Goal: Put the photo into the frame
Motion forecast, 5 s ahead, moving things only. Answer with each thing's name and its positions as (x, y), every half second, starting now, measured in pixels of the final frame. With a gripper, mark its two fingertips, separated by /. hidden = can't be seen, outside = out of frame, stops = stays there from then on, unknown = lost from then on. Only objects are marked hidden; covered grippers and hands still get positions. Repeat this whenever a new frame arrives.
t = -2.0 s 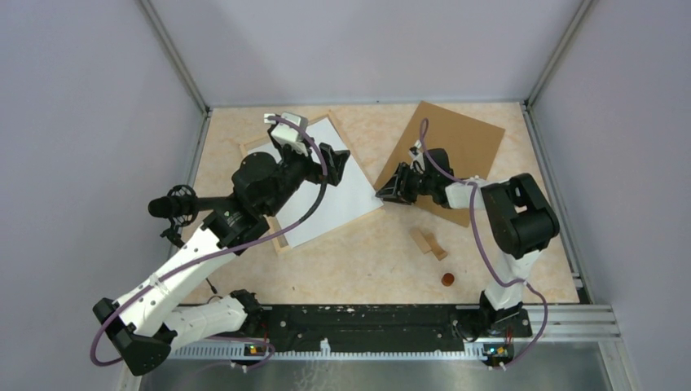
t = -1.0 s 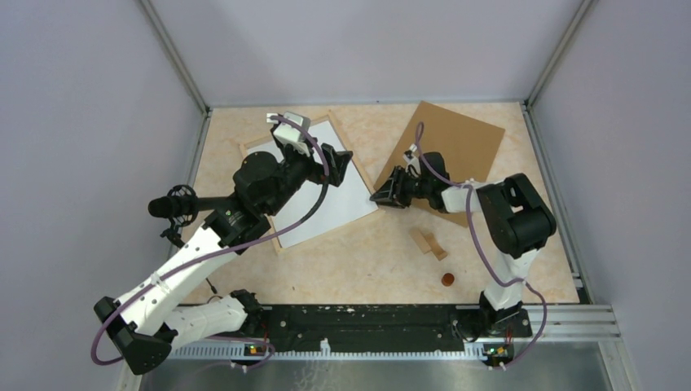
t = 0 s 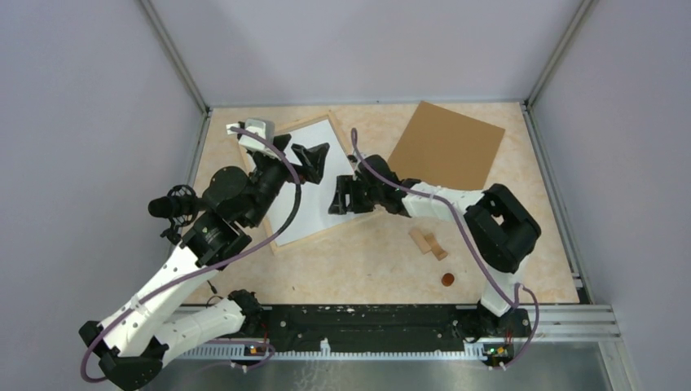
brown backing board: (442, 161) (442, 161) (442, 161) (442, 161) (442, 161) (442, 161) (442, 159) (442, 159) (442, 159) (443, 152) (444, 145)
robot's left gripper: (292, 135)/(327, 143) (294, 136)/(328, 144) (295, 136)/(329, 144) (316, 141)/(349, 150) (379, 166)/(405, 173) (382, 170)/(408, 176) (383, 169)/(408, 172) (378, 166)/(403, 172) (378, 168)/(403, 173) (382, 170)/(405, 170) (391, 186)/(412, 182)
robot's right gripper: (329, 211)/(345, 209) (311, 227)/(324, 226) (303, 216)/(319, 214) (431, 160)/(461, 171) (466, 196)/(490, 214) (458, 189)/(477, 207) (457, 187)/(474, 204) (457, 187)/(474, 204) (457, 187)/(474, 204) (457, 185)/(471, 204) (477, 148)/(487, 165)

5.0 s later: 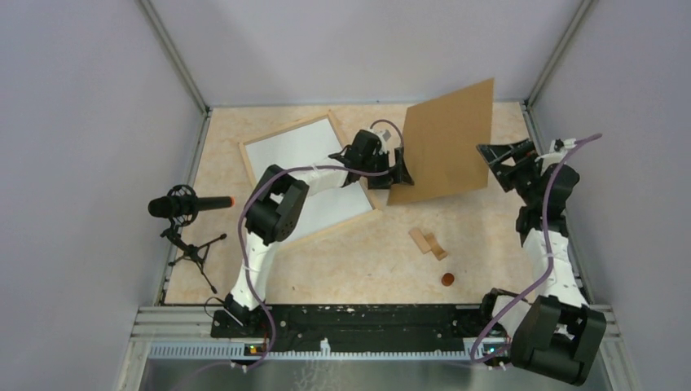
brown backing board: (444, 145) (436, 139) (427, 134) (380, 137) (328, 160) (322, 176) (322, 176) (321, 176) (319, 176) (313, 174) (306, 172)
robot's left gripper: (393, 189)/(414, 185) (409, 219)/(428, 212) (391, 213)/(413, 211) (310, 146)/(335, 163) (217, 136)/(251, 145) (215, 137)/(251, 144) (247, 131)/(284, 139) (287, 135)/(321, 145) (309, 146)/(341, 157) stops
robot's right gripper: (479, 145)/(489, 163) (455, 149)/(465, 162) (458, 153)/(458, 153) (403, 132)/(404, 132) (310, 193)/(310, 193) (291, 237)/(294, 210) (301, 240)/(321, 217) (385, 193)/(396, 201) (382, 199)/(385, 202) (375, 190)/(375, 190) (366, 193)/(366, 193)

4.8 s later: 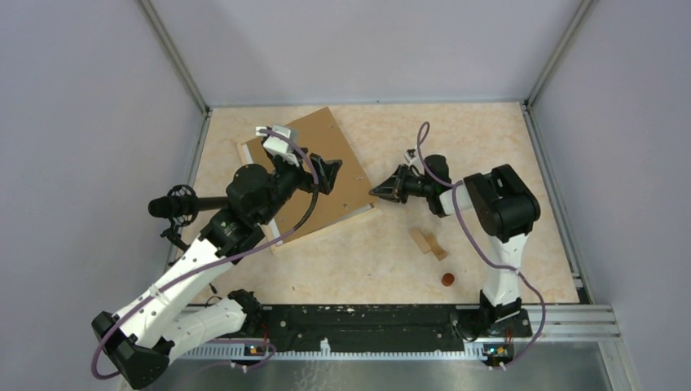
brown backing board: (308, 172) (302, 172) (299, 174) (299, 174) stops
robot's left gripper: (309, 149)/(340, 160) (309, 148)/(340, 158) (310, 148)/(340, 158) (311, 150)/(341, 159) (301, 149)/(331, 157) (299, 149)/(329, 157) (299, 149)/(328, 157) (300, 150)/(329, 158) (313, 157)/(341, 164) (305, 163)/(334, 166) (295, 174)/(325, 176)
robot's right gripper: (369, 192)/(370, 192) (363, 194)/(363, 194) (355, 195)/(361, 197) (350, 200)/(361, 197) (344, 202)/(364, 193) (361, 178)/(364, 177) (356, 186)/(364, 185) (352, 185)/(364, 182) (387, 208)/(401, 205) (347, 194)/(364, 192) (342, 197)/(360, 193)

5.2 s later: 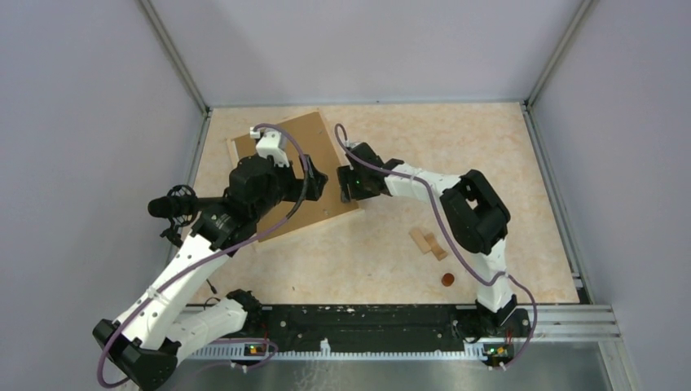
light wooden picture frame: (294, 176) (294, 176) (294, 176) (294, 176) (294, 176) (310, 184) (333, 196) (341, 200) stops
brown backing board: (294, 175) (294, 175) (294, 175) (294, 175) (294, 175) (310, 183) (333, 195) (341, 199) stops
robot's left gripper: (295, 175)/(325, 176) (300, 185)/(329, 182) (266, 175)/(294, 164) (236, 174)/(258, 160) (235, 175)/(255, 159) (253, 174)/(273, 158) (287, 189)/(309, 176) (288, 195)/(310, 182) stops
robot's right gripper: (344, 201)/(361, 196) (359, 216)/(374, 212) (367, 208)/(387, 206) (351, 182)/(369, 184) (347, 178)/(364, 181) (353, 184)/(363, 188) (378, 194)/(395, 199) (384, 182)/(399, 186) (383, 183)/(395, 187) (379, 180)/(389, 183) (379, 179)/(396, 182)

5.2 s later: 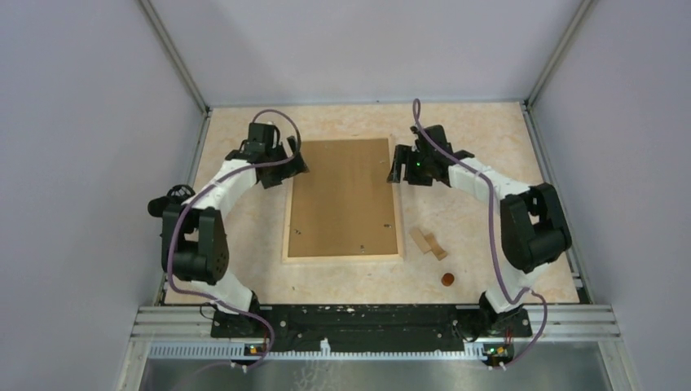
robot's left gripper: (284, 182)/(308, 171) (332, 204)/(351, 194) (335, 213)/(353, 199) (335, 213)/(353, 199) (335, 213)/(352, 199) (318, 197)/(341, 188) (280, 199)/(302, 196) (269, 208)/(290, 204) (275, 210)/(288, 207) stops
robot's right gripper: (388, 180)/(408, 182) (382, 221)/(401, 217) (388, 225)/(404, 220) (389, 227)/(404, 222) (393, 222)/(399, 222) (394, 221)/(401, 221) (375, 196)/(402, 194) (374, 160)/(400, 166) (378, 156)/(397, 161) (380, 160)/(397, 164) (389, 162)/(393, 162)

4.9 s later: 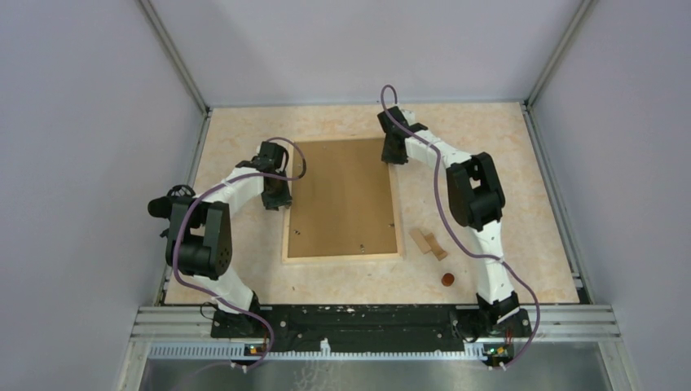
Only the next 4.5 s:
light wooden picture frame: (342, 199) (342, 198) (338, 198) (341, 196) (342, 194) (342, 194) (343, 193) (342, 203) (348, 212) (350, 214)
brown backing board: (342, 198) (342, 198) (338, 198) (341, 196) (342, 194) (342, 194) (343, 192) (342, 202) (348, 211) (350, 213)
small pale wooden block: (420, 240) (420, 240) (420, 240) (422, 238) (423, 237) (423, 237) (423, 237) (423, 237) (432, 233) (435, 232)
robot's left gripper: (278, 209)/(287, 207) (279, 209)/(287, 207) (285, 217)/(292, 214) (311, 238)/(322, 235) (300, 208)/(328, 203) (319, 164)/(346, 164) (324, 148)/(352, 150) (304, 165)/(333, 164) (271, 194)/(296, 190) (269, 217)/(284, 214)
robot's right gripper: (388, 162)/(393, 162) (390, 161)/(393, 161) (365, 156)/(384, 158) (336, 131)/(354, 135) (386, 151)/(416, 160) (396, 208)/(413, 218) (410, 209)/(411, 210) (415, 189)/(416, 189) (405, 177)/(421, 176) (410, 186)/(432, 183)

